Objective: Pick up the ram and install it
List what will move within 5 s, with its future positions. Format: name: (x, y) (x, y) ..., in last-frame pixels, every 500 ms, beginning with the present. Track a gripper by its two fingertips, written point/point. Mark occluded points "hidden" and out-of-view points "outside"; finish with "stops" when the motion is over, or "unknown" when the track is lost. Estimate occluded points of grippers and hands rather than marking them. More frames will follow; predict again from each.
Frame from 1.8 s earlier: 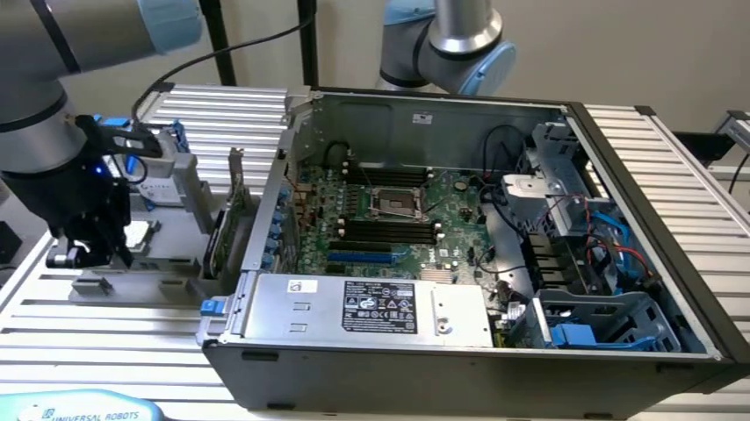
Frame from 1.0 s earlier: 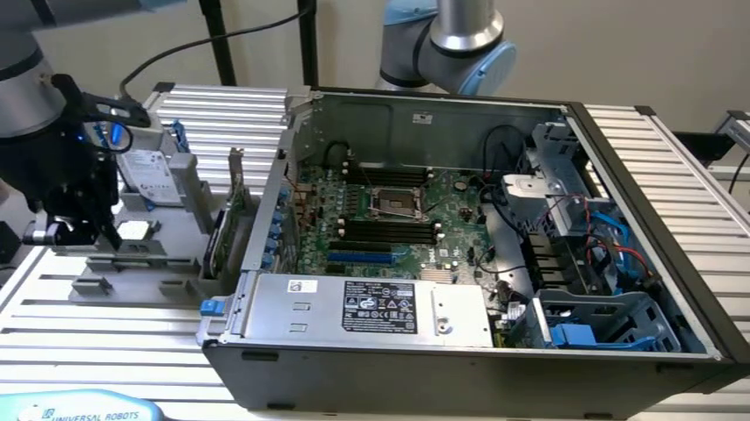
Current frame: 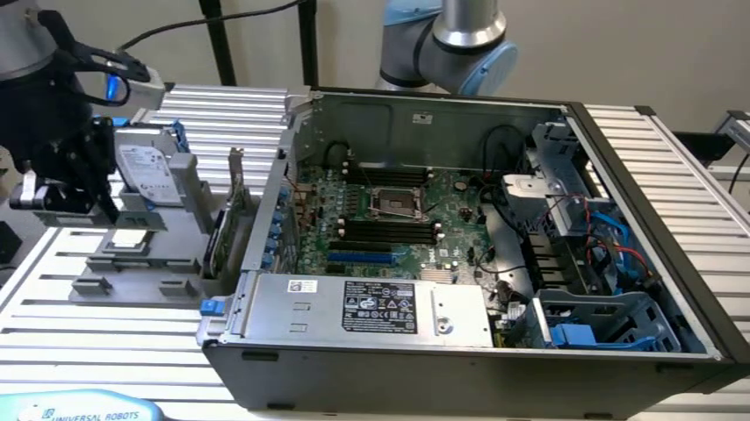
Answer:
green RAM stick: (100, 220) (105, 204) (113, 188) (126, 173) (144, 160) (164, 149) (187, 143) (213, 141) (238, 140) (264, 139) (289, 138)
gripper: (108, 217)/(106, 220) (114, 202)/(113, 204) (124, 185)/(122, 188) (139, 169)/(137, 172) (157, 156)/(155, 158) (177, 145)/(176, 147) (200, 138)/(199, 140) (225, 135)/(224, 137) (250, 134)/(250, 137) (276, 133)/(275, 136) (301, 134)/(301, 136)

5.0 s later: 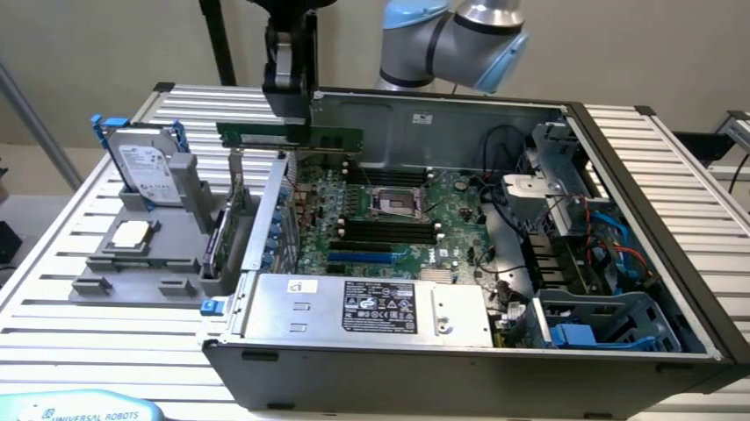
green RAM stick: (289, 138) (307, 138) (325, 137) (342, 137) (352, 134) (362, 133) (373, 133) (384, 140) (395, 146) (397, 153) (397, 160)
gripper: (301, 134)/(301, 136) (325, 136)/(325, 138) (340, 135)/(340, 138) (351, 134)/(351, 136) (361, 133)/(361, 135) (365, 130)/(365, 132) (380, 131)/(380, 133) (396, 137)/(397, 139) (403, 144)/(403, 145) (402, 150)/(403, 152) (402, 156)/(402, 158)

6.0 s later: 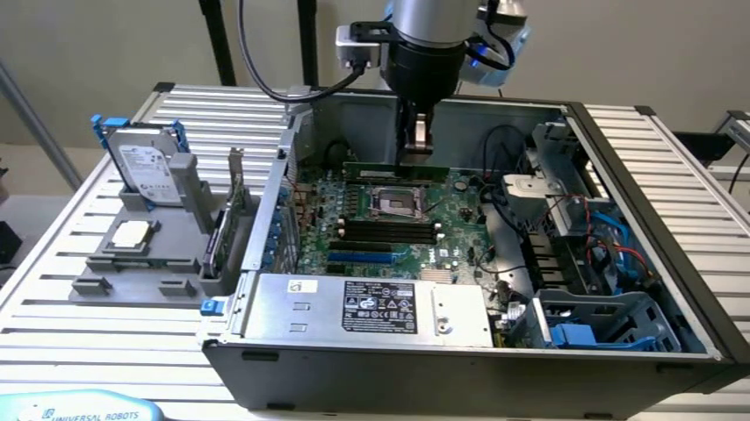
green RAM stick: (396, 174) (396, 181) (396, 187) (395, 192) (395, 197) (394, 202) (394, 207) (394, 212) (393, 216) (392, 220) (391, 223)
gripper: (402, 171)/(402, 173) (401, 179)/(402, 181) (401, 185)/(401, 187) (400, 191)/(400, 193) (400, 196)/(400, 198) (399, 201)/(399, 203) (399, 206)/(399, 208) (400, 210)/(400, 212) (400, 214)/(400, 216) (400, 219)/(400, 221) (399, 223)/(399, 225)

